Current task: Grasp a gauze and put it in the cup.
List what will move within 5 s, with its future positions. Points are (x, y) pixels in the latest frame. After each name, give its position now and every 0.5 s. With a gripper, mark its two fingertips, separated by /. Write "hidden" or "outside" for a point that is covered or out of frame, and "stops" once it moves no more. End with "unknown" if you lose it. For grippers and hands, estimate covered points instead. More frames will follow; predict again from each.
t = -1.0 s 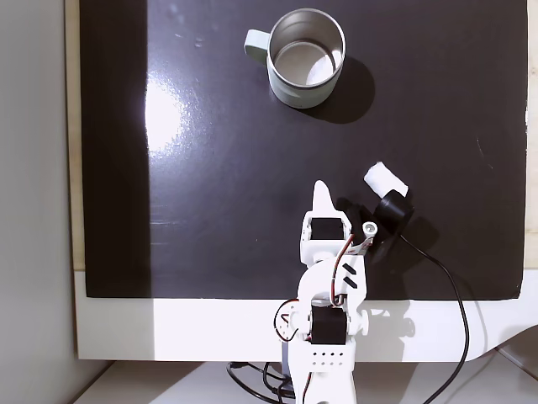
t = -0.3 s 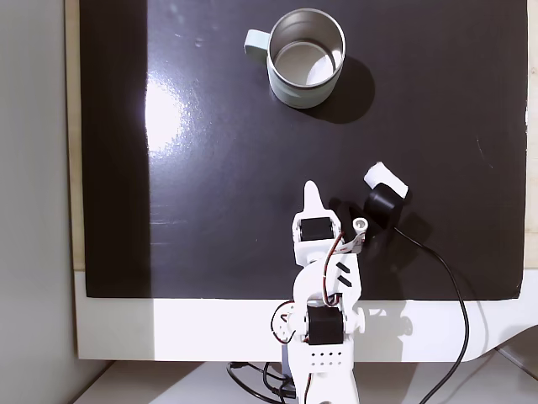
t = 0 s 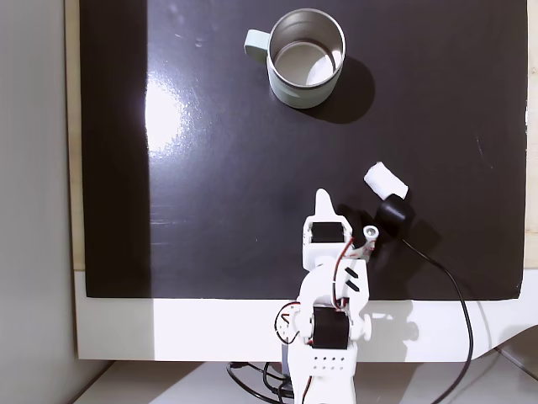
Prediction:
white gauze roll: (386, 183) (386, 183) (386, 183) (386, 183) (386, 183) (384, 187) (385, 181) (376, 149) (344, 101) (316, 69) (308, 58)
gripper: (326, 192)/(326, 192) (356, 195)/(356, 195) (388, 190)/(397, 178) (389, 196)/(417, 156) (378, 197)/(403, 161) (380, 192)/(386, 184) (380, 190)/(384, 185) (386, 159)/(390, 152) (346, 105)/(349, 97) (314, 75)/(316, 67) (308, 63)/(313, 50)

